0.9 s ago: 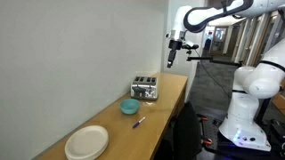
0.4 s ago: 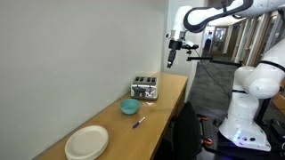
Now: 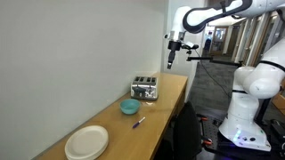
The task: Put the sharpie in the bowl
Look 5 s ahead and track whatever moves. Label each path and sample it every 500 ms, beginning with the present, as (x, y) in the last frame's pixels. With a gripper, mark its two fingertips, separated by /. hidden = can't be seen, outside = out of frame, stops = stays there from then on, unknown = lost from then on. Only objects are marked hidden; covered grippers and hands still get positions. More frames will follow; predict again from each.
gripper: (169, 66)/(169, 69) (157, 76)/(161, 81) (144, 91)/(152, 96) (138, 100)/(149, 103) (138, 101)/(149, 104) (138, 112)/(148, 115) (133, 119)/(143, 124) (129, 123)/(137, 127) (130, 123)/(136, 127) (132, 124)/(134, 125) (134, 125)/(136, 126)

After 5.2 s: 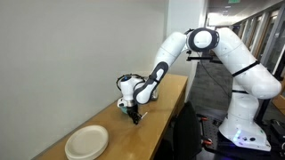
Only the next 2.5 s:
purple and white sharpie: (142, 117) (138, 112) (134, 107) (131, 104) (130, 108) (130, 108)
gripper: (135, 123)/(136, 124) (135, 111)/(136, 112) (132, 104)/(134, 104) (129, 104)/(130, 105) (125, 103)/(130, 105) (119, 98)/(127, 101)

